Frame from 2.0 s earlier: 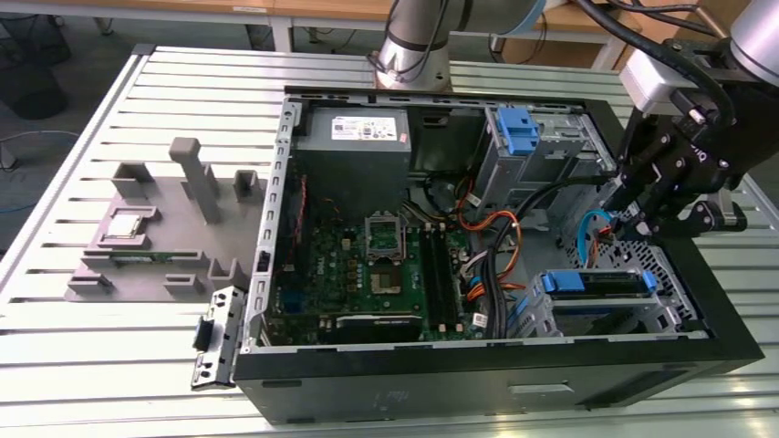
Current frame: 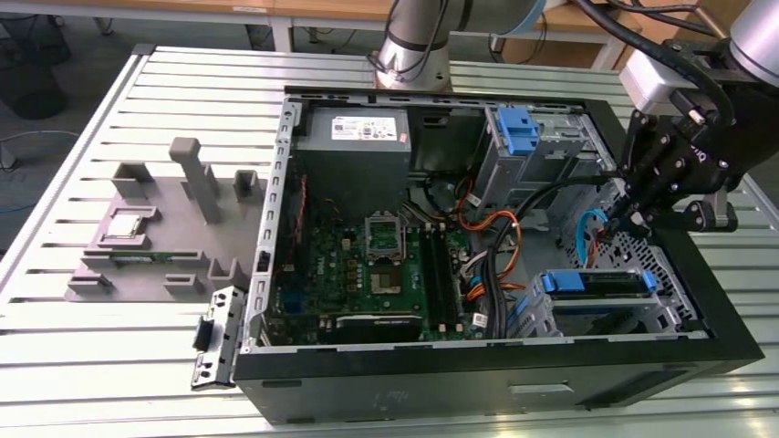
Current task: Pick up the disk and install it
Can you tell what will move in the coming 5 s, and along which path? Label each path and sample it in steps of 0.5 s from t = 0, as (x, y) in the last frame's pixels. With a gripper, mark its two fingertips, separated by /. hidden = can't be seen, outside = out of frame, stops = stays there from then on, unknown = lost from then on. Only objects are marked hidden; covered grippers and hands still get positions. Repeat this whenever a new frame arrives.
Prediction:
black robot gripper: (606, 220)/(610, 227) (606, 220)/(610, 227) (605, 222)/(608, 229) (602, 225)/(606, 232) (602, 229)/(606, 237) (601, 234)/(605, 241) (601, 238)/(604, 245) (600, 242)/(604, 250) stops

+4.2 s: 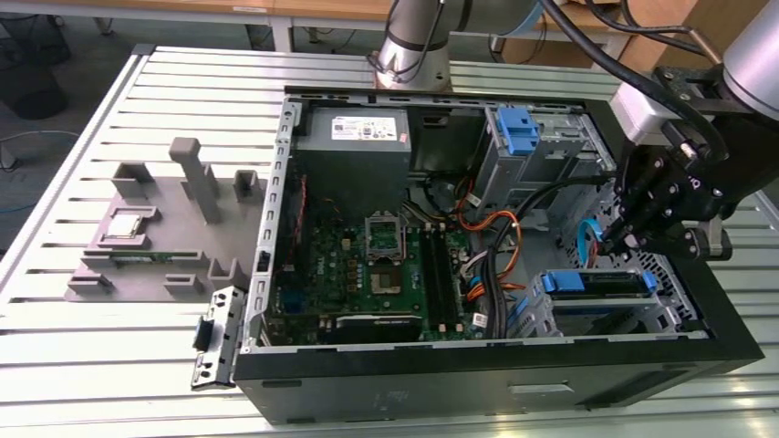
black robot gripper: (600, 243)/(604, 251) (600, 243)/(604, 251) (602, 247)/(606, 254) (605, 253)/(609, 260) (605, 256)/(609, 263) (606, 259)/(609, 266) stops

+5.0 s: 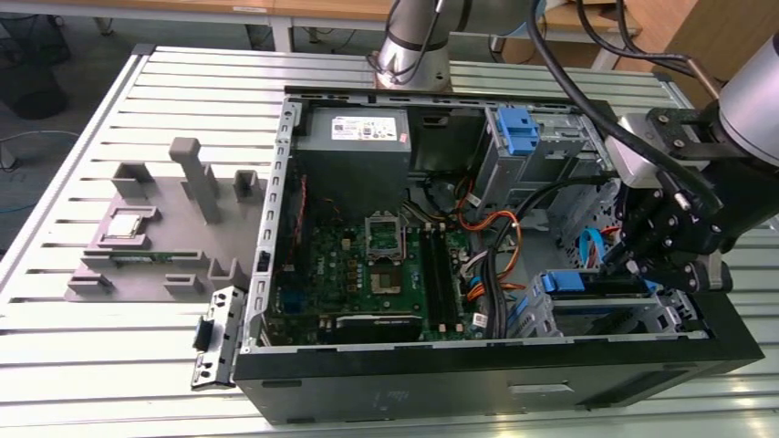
black robot gripper: (602, 264)/(606, 271) (602, 266)/(606, 273) (602, 267)/(606, 274) (601, 268)/(605, 275) (601, 267)/(606, 276) (600, 267)/(606, 278) (600, 266)/(607, 279) (599, 265)/(607, 281) (606, 259)/(617, 278) (611, 255)/(622, 275) (612, 253)/(623, 274)

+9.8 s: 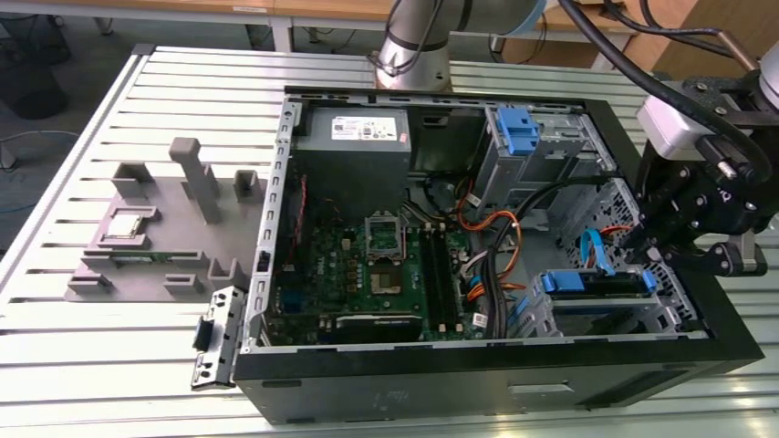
black robot gripper: (620, 243)/(631, 264) (617, 237)/(628, 258) (614, 232)/(625, 252) (612, 227)/(623, 248) (609, 225)/(620, 245) (609, 224)/(619, 243) (609, 224)/(617, 241) (610, 223)/(618, 239) (612, 221)/(620, 237) stops

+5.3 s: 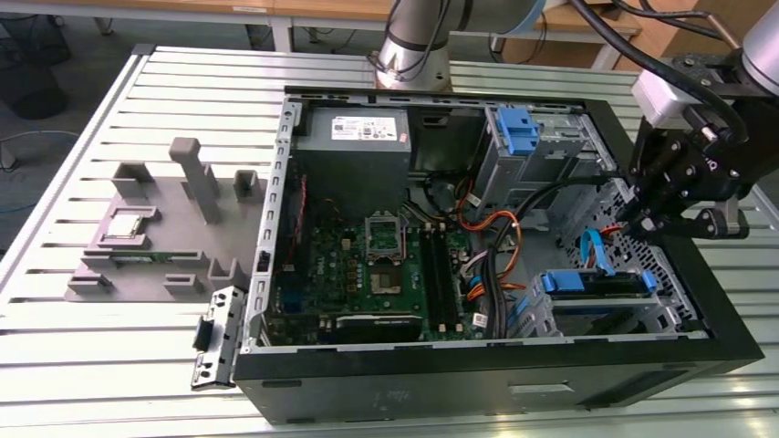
black robot gripper: (617, 217)/(624, 232) (616, 214)/(627, 235) (616, 214)/(627, 235) (617, 214)/(628, 235) (620, 214)/(631, 235) (623, 214)/(634, 235) (627, 214)/(638, 235) stops

